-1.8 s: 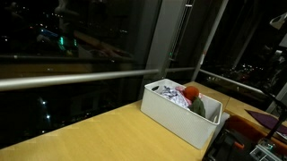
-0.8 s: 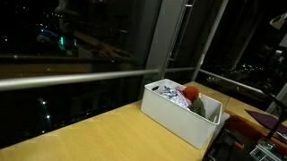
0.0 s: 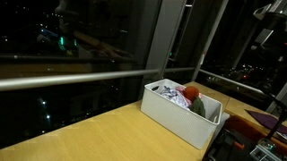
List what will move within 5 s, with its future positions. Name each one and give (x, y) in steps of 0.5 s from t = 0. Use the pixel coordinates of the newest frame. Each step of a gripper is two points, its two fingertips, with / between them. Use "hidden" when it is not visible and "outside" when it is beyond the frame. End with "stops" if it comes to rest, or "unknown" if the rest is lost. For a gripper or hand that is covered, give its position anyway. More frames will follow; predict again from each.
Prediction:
red plush vegetable with green leaves: (195, 100) (195, 100) (195, 100) (195, 101) (195, 102) (195, 103) (194, 103) (196, 99) (201, 76) (211, 39) (210, 17)
pink shirt: (186, 95) (186, 95) (186, 95) (186, 95) (186, 95) (186, 96) (186, 96) (185, 93) (187, 84) (181, 65) (169, 55)
purple and white checkered cloth: (175, 98) (175, 98) (175, 98) (175, 98) (175, 98) (175, 98) (174, 98) (176, 98) (180, 99) (181, 100) (182, 101)
gripper: (246, 57)/(248, 56) (209, 63)/(208, 64) (193, 74)/(190, 77) (193, 85)/(191, 89) (191, 96)/(189, 100) (192, 100)/(190, 104) (188, 100)/(185, 103) (188, 99)/(188, 99) (195, 75)/(195, 75) (199, 40)/(199, 40) outside

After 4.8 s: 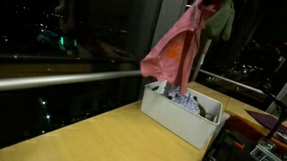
red plush vegetable with green leaves: (217, 14) (199, 20) (182, 26) (167, 54) (154, 91) (162, 125) (155, 127) (154, 137) (154, 145) stops
pink shirt: (176, 51) (159, 61) (142, 71) (134, 98) (124, 122) (127, 143) (126, 144) stops
gripper: (204, 7)/(204, 7) outside (170, 15)/(170, 15) (157, 53)/(157, 53) (143, 83)/(143, 83) (154, 117)/(154, 117) (146, 114)/(145, 117) (149, 104)/(145, 114) (157, 87)/(152, 96) (186, 78)/(183, 85) (195, 81)/(192, 86)

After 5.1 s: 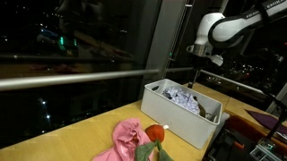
purple and white checkered cloth: (182, 101) (182, 101) (180, 103) (179, 105) (180, 104) (185, 97) (195, 83) (201, 58) (202, 49) (189, 57) (166, 69)
gripper: (193, 83)/(190, 88) (184, 90)/(180, 93) (173, 101)/(169, 106) (171, 108)/(169, 115) (170, 109)/(169, 112) (179, 96)/(179, 96) (191, 67)/(191, 67) (200, 24)/(200, 24) outside outside outside

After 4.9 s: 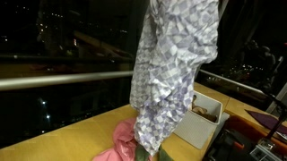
purple and white checkered cloth: (173, 66) (150, 77) (147, 93) (146, 109) (145, 121) (143, 127) (140, 133) (137, 134) stops
gripper: outside (139, 5)/(139, 5) (141, 49)/(141, 49) (138, 76)/(138, 76) (139, 97)/(139, 97) (133, 109)/(133, 109) (137, 87)/(136, 94) (166, 60)/(166, 66) (177, 67)/(177, 72) (171, 83)/(169, 88) (170, 93)/(169, 98)

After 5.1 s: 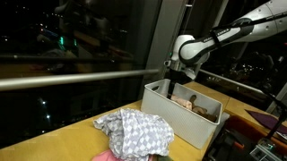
peach garment: (178, 102) (179, 102) (179, 103) (180, 102) (183, 90) (188, 67) (187, 49) (182, 39) (170, 36) (164, 45) (153, 69)
navy cloth: hidden hidden hidden hidden (170, 93) (169, 71) (158, 48) (139, 29) (120, 22) (122, 34) (121, 74)
white knitted cloth: hidden hidden hidden hidden (182, 102) (185, 85) (183, 67) (177, 52) (162, 55) (155, 64) (147, 95)
gripper: (171, 94)/(169, 99) (172, 100)/(171, 106) (172, 105)/(172, 109) (172, 105)/(171, 107) (176, 94)/(176, 95) (181, 64)/(182, 65) (178, 31)/(180, 32) (165, 5)/(168, 8) outside (144, 17)/(145, 17) (139, 63)/(140, 65)

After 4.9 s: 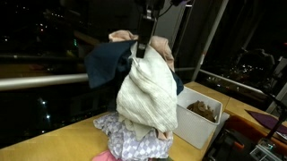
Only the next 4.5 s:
peach garment: (153, 67) (152, 83) (151, 100) (150, 113) (147, 113) stops
navy cloth: (121, 72) (121, 92) (122, 113) (122, 130) stops
white knitted cloth: (148, 93) (146, 109) (145, 125) (144, 139) stops
gripper: (140, 55)/(140, 57) (129, 111)/(129, 116) (138, 111)/(138, 117) (153, 101)/(156, 116) (186, 88)/(191, 102) (203, 84)/(206, 93) (197, 88)/(199, 95) (192, 101)/(193, 108) (193, 107)/(195, 114) (196, 115)/(199, 124)

